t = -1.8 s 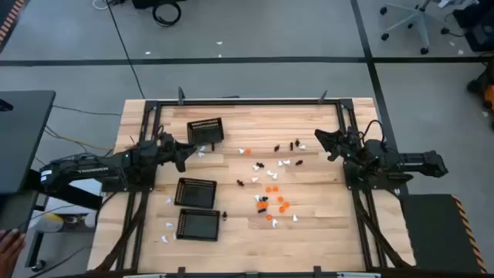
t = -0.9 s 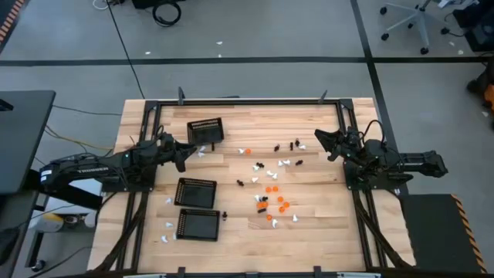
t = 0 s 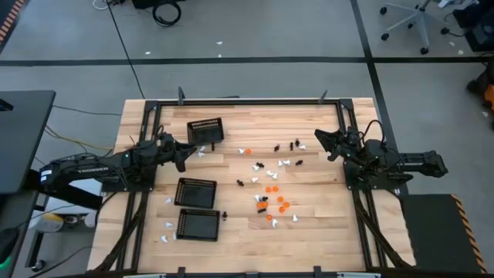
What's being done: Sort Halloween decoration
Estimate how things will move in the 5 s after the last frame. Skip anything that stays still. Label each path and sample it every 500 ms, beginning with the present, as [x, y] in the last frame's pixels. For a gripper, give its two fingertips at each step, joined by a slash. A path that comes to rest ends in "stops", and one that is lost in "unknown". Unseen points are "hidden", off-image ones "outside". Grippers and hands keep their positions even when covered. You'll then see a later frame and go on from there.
robot's left gripper: [195, 146]/[197, 149] [195, 147]/[197, 148] [195, 146]/[196, 147] [192, 128]/[192, 129] [203, 135]/[205, 137] [204, 141]/[207, 146] [203, 143]/[207, 149] [200, 151]/[204, 158] [195, 154]/[199, 161] stops
robot's right gripper: [314, 132]/[315, 130] [314, 132]/[315, 130] [316, 130]/[316, 129] [312, 132]/[311, 132] [292, 137]/[294, 136] [278, 146]/[282, 143] [260, 153]/[265, 144] [247, 160]/[248, 150] [246, 158]/[247, 148] [244, 154]/[245, 144] [246, 157]/[248, 148]

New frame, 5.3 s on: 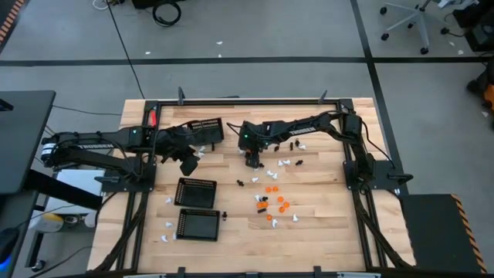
robot's left gripper: [195, 152]/[200, 159] [195, 152]/[200, 159] [195, 152]/[199, 159] [192, 152]/[197, 159] [188, 144]/[193, 150] stops
robot's right gripper: [247, 159]/[249, 150] [249, 158]/[250, 154] [249, 157]/[250, 153] [238, 165]/[238, 161] [220, 159]/[221, 154] [208, 140]/[210, 136] [208, 129]/[210, 125] [211, 133]/[213, 129] [212, 135]/[214, 130] [209, 129]/[212, 124] [220, 118]/[222, 113]

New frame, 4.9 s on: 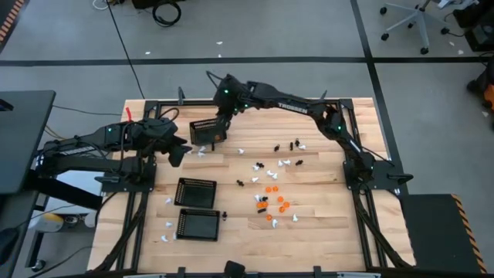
robot's right gripper: [217, 116]/[220, 111] [235, 139]/[237, 134] [266, 186]/[268, 176] [275, 195]/[276, 184] [275, 194]/[276, 184] [275, 194]/[275, 186] [275, 193]/[275, 189] [273, 191]/[274, 188] [265, 186]/[265, 182] [252, 171]/[252, 167] [230, 155]/[230, 151]

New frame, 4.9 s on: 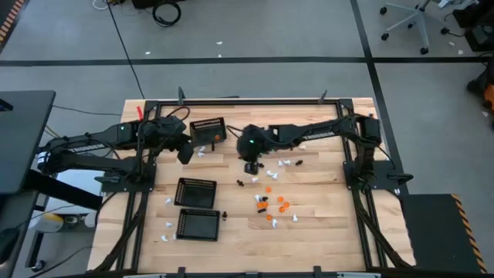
robot's right gripper: [238, 158]/[239, 154] [208, 142]/[209, 139] [208, 134]/[209, 131] [215, 135]/[216, 132] [214, 138]/[216, 134] [213, 136]/[215, 130] [223, 128]/[226, 122] [232, 145]/[234, 139] [237, 153]/[241, 144] [238, 154]/[242, 145] [239, 158]/[241, 151]

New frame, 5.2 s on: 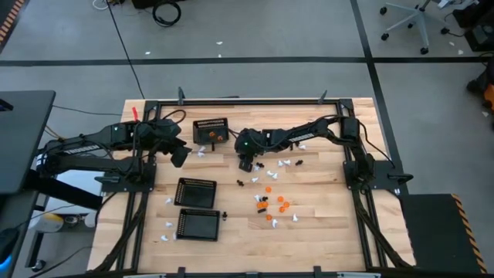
robot's left gripper: [186, 144]/[191, 150] [186, 144]/[191, 150] [186, 144]/[191, 150] [186, 144]/[191, 150] [185, 142]/[191, 148] [185, 140]/[191, 146] [184, 142]/[189, 147] [184, 142]/[189, 147] [182, 142]/[188, 148] [187, 151]/[190, 159] [188, 154]/[194, 161]
robot's right gripper: [240, 158]/[241, 153] [240, 158]/[241, 155] [239, 160]/[240, 158] [233, 158]/[234, 155] [218, 174]/[217, 171] [203, 188]/[202, 185] [197, 194]/[197, 191] [201, 198]/[200, 192] [204, 185]/[204, 179] [234, 163]/[234, 158] [259, 152]/[260, 148]

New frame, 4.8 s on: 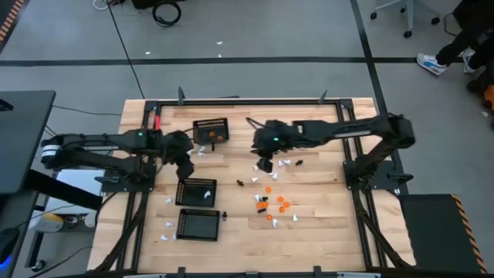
robot's left gripper: [190, 158]/[194, 165] [185, 152]/[192, 157] [187, 149]/[193, 155] [188, 151]/[193, 156] [191, 155]/[192, 156] [193, 155]/[194, 156] [194, 156]/[194, 156] [191, 155]/[195, 158] [189, 155]/[195, 161] stops
robot's right gripper: [251, 152]/[252, 148] [263, 157]/[264, 153] [261, 157]/[262, 153] [260, 155]/[261, 151] stops

